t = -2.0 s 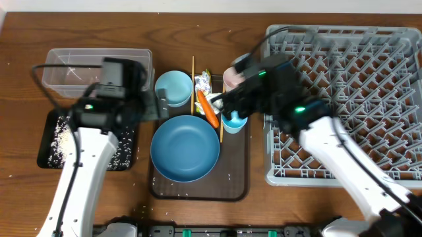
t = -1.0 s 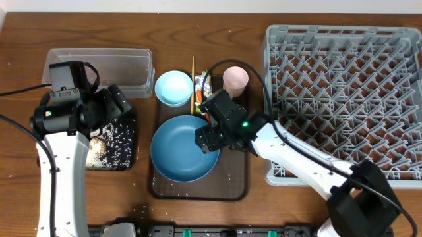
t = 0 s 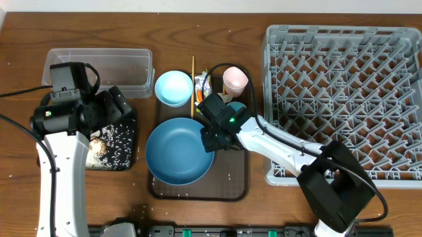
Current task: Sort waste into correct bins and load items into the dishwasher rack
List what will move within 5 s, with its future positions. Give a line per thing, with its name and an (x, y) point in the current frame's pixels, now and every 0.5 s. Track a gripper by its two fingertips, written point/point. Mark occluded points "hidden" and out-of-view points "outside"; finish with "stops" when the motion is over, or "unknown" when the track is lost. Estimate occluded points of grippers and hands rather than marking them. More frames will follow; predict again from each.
dark blue plate: (180, 151) (180, 151) (181, 151) (179, 153) (178, 148) (180, 136) hidden hidden hidden hidden hidden
robot's right gripper: (211, 142)/(211, 142) (209, 132)/(209, 132) (203, 125)/(218, 117) (203, 151)/(211, 148) (205, 148)/(205, 148) (238, 93)/(238, 93) (327, 57)/(327, 57) outside outside outside outside

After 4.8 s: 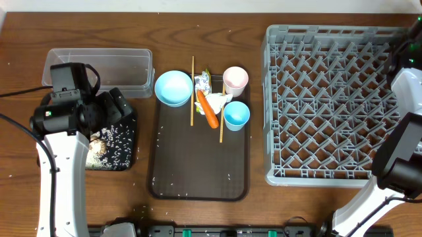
dark blue plate: hidden (404, 75) (400, 74) (396, 74) stops
light blue bowl: (173, 88) (173, 88) (173, 88) (173, 88) (173, 88) (173, 88) (173, 88) (173, 88) (173, 90) (173, 96) (186, 78)
robot's right gripper: outside (413, 46)/outside (383, 25)/(419, 20) outside (216, 31)/(245, 20) (190, 49)/(219, 37) (167, 81)/(186, 71) (179, 92)/(195, 86) (186, 91)/(194, 88) (190, 92)/(190, 92) (202, 72)/(202, 72)

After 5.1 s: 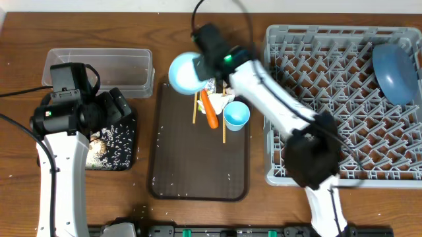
light blue bowl: (189, 73) (243, 42) (318, 13) (348, 18) (366, 21) (365, 24) (366, 34) (364, 36) (364, 38) (362, 40) (359, 44)
robot's right gripper: (209, 61)/(209, 61) (271, 34)/(271, 34) outside outside (379, 5)/(379, 5) (373, 3)/(373, 3) (373, 23)/(373, 23) (370, 24)/(370, 24) (369, 20)/(369, 20) (372, 22)/(372, 22) (372, 25)/(372, 25)

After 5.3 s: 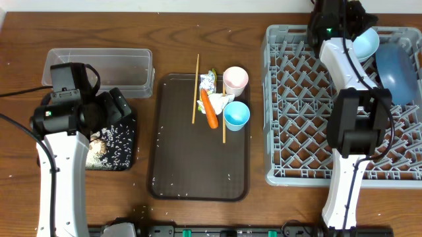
robot's right gripper: (378, 17)/(378, 17) (369, 10)/(382, 2) (353, 3)/outside outside (299, 22)/outside (335, 7)/(362, 4) (371, 23)/(391, 30) (366, 37)/(381, 42) (365, 42)/(378, 47) (377, 45)/(377, 45) (378, 44)/(378, 44)

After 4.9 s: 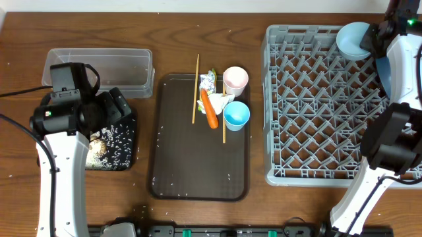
light blue bowl: (357, 41) (357, 43) (357, 43) (357, 43) hidden (354, 49) (333, 28) (309, 33) (319, 40) (321, 46) (324, 54)
robot's right gripper: (377, 45)/(377, 45) (393, 24)/(393, 24) (344, 41)/(375, 40) (339, 52)/(359, 47) (351, 57)/(351, 57) (336, 53)/(336, 53) (323, 22)/(323, 22) (301, 33)/(301, 33) (320, 36)/(320, 36) (328, 40)/(329, 43) (346, 34)/(354, 40)

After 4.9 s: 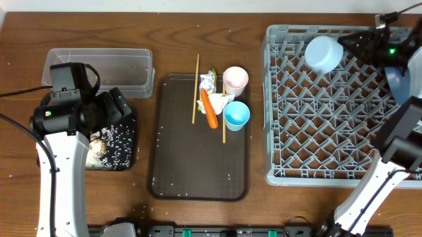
robot's left gripper: (94, 121)/(125, 104) (94, 121)/(125, 104) (94, 121)/(125, 104) (94, 121)/(125, 104) (94, 121)/(125, 104) (91, 106)/(121, 89) (91, 103)/(122, 85) (145, 80)/(175, 75) (183, 100)/(212, 101) (194, 115)/(217, 115) (201, 116)/(214, 116)
robot's right gripper: (341, 39)/(348, 45) (345, 20)/(362, 23) (273, 35)/(298, 30) (234, 55)/(247, 50) (234, 64)/(250, 59) (226, 67)/(244, 61) (216, 67)/(236, 59) (259, 66)/(280, 63) (284, 64)/(306, 65) stops

